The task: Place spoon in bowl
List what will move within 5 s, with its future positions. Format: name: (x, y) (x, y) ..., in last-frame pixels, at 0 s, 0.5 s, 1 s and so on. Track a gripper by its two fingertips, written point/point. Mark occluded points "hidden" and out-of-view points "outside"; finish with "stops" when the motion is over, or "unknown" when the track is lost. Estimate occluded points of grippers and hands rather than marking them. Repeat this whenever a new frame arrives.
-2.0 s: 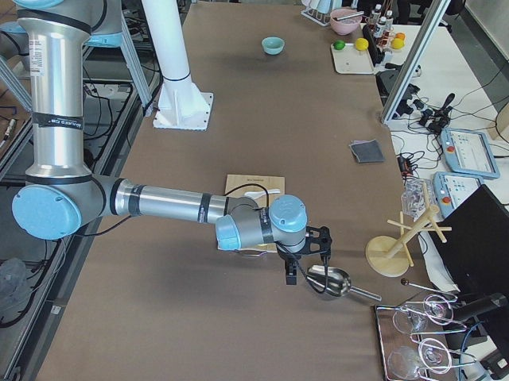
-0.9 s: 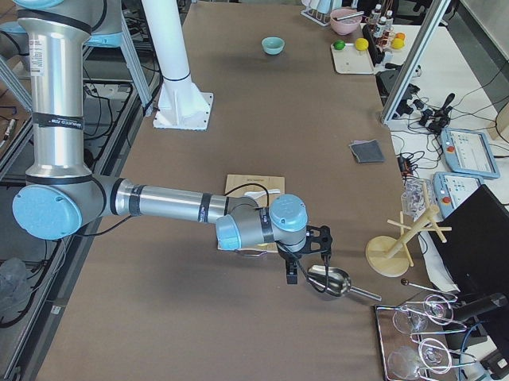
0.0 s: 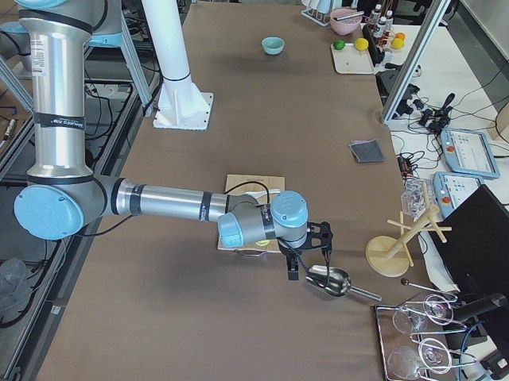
light green bowl: (273, 45) (273, 45) (273, 45) (273, 45) (273, 45) (273, 45) (273, 45) (274, 45) (277, 58) (280, 72) (280, 87)
robot's left gripper: outside (288, 2)/(287, 7) (283, 18)/(282, 24) (277, 27)/(276, 32) (276, 33)/(274, 38) (274, 37)/(272, 41) (273, 40)/(272, 41) (273, 41)/(273, 41) (279, 43)/(279, 43) (280, 62)/(280, 62) (276, 83)/(276, 83)
robot's right gripper: (293, 246)/(294, 274) (293, 243)/(294, 269) (291, 239)/(293, 265) (290, 236)/(293, 261) (289, 234)/(293, 258) (289, 233)/(292, 258) (289, 232)/(293, 257) (293, 229)/(296, 254) (299, 205)/(301, 228) (291, 180)/(293, 201) (281, 176)/(285, 195)

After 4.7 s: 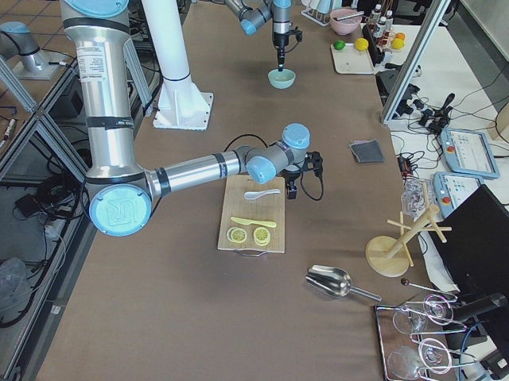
light green bowl: (282, 79) (279, 93) (277, 105) (277, 108) (276, 111) (276, 111) (276, 111) hidden hidden hidden (276, 111)
white spoon: (260, 194) (260, 194) (260, 194) (260, 194) (260, 194) (260, 193) (261, 186) (265, 164) (270, 141) (273, 122) (275, 107)
robot's left gripper: (279, 72)/(279, 72) (275, 89)/(275, 90) (274, 98)/(274, 98) (273, 100)/(273, 100) (273, 100)/(273, 103) (272, 97)/(273, 103) (274, 91)/(275, 97) (276, 84)/(277, 90) (287, 64)/(286, 72) (295, 46)/(292, 54) (296, 40)/(293, 49)
robot's right gripper: (286, 177)/(289, 197) (279, 175)/(282, 195) (273, 176)/(277, 195) (270, 180)/(274, 198) (268, 183)/(271, 198) (268, 187)/(270, 196) (268, 190)/(268, 193) (270, 182)/(271, 185) (280, 147)/(280, 150) (279, 116)/(279, 119) (280, 102)/(280, 105)

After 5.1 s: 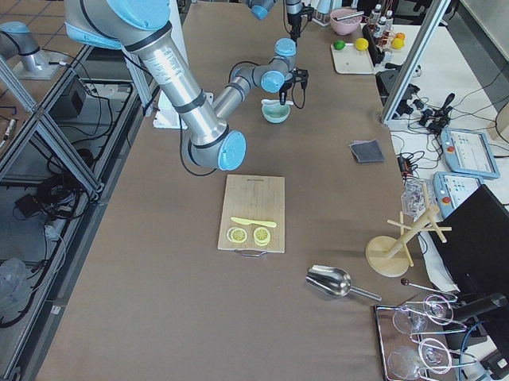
white spoon: (275, 102) (278, 106) (280, 109) stops
robot's left gripper: (297, 40)/(293, 48) (297, 39)/(294, 48) (297, 39)/(294, 48) (297, 38)/(294, 47) (298, 28)/(295, 37) (297, 6)/(292, 14) outside/(284, 0) stops
robot's right gripper: (282, 102)/(282, 104) (284, 104)/(284, 106) (283, 104)/(283, 107) (284, 98)/(284, 111) (291, 114)/(292, 130) (298, 160)/(302, 179) (295, 218)/(302, 242) (287, 249)/(294, 276) stops

